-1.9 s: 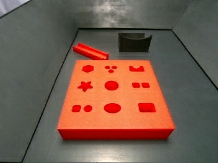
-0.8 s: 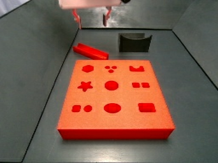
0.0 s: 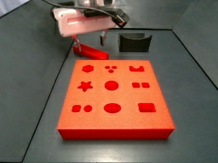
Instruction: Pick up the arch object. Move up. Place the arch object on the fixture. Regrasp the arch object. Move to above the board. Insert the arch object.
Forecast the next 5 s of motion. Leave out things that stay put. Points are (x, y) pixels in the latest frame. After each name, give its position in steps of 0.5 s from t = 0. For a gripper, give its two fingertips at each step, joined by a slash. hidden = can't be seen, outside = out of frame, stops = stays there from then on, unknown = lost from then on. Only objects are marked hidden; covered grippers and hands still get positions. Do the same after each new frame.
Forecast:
red arch peg: (91, 52) (91, 52) (88, 53) (85, 54) (85, 54) (85, 51) (85, 43) (84, 33) (83, 20) (83, 6) (94, 4)
gripper: (102, 46)/(83, 51) (99, 50)/(82, 56) (95, 53)/(77, 60) (91, 55)/(83, 58) (90, 56)/(82, 59) (90, 53)/(82, 56) (89, 44)/(80, 47) (89, 34)/(80, 36) (87, 20)/(78, 23) (87, 7)/(77, 10) (100, 5)/(89, 7)

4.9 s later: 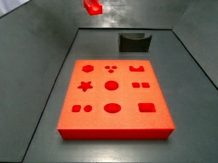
red arch peg: (92, 4) (102, 3) (112, 2) (122, 2) (128, 4) (134, 7) (137, 14) (136, 31) (136, 35) stops
gripper: (97, 6)/(87, 7) (108, 5)/(97, 5) (117, 4)/(107, 4) (128, 4)/(118, 5) (138, 4)/(127, 5) (145, 4)/(134, 5) (142, 18)/(132, 18) (140, 37)/(131, 36) (141, 38)/(132, 38) (148, 34)/(127, 33) (151, 18)/(129, 17)

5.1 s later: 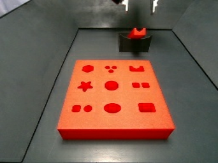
gripper: (152, 15)/(129, 14) outside outside outside outside outside outside outside (153, 7)/(129, 6) (150, 26)/(127, 26) (142, 35)/(133, 35)

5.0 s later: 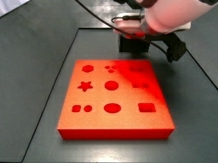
red arch peg: (136, 35) (139, 13) hidden hidden hidden hidden (109, 1) (108, 3) (124, 13) (138, 27) (142, 34)
gripper: (142, 35)/(133, 35) (146, 14)/(136, 15) outside outside outside outside outside outside outside (150, 15)/(133, 15) (150, 24)/(135, 24)

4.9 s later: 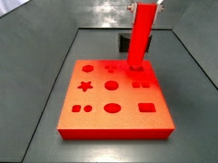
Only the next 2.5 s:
red arch peg: (141, 34) (142, 37) (144, 40) (145, 43) (139, 47) (135, 50)
red board with shaped holes: (115, 97) (115, 97) (115, 97) (116, 97) (112, 97) (110, 98)
gripper: (151, 24)/(136, 24) (149, 29)/(134, 29) (150, 33)/(135, 34) (154, 32)/(139, 33) (148, 37)/(133, 37) (142, 47)/(128, 47)

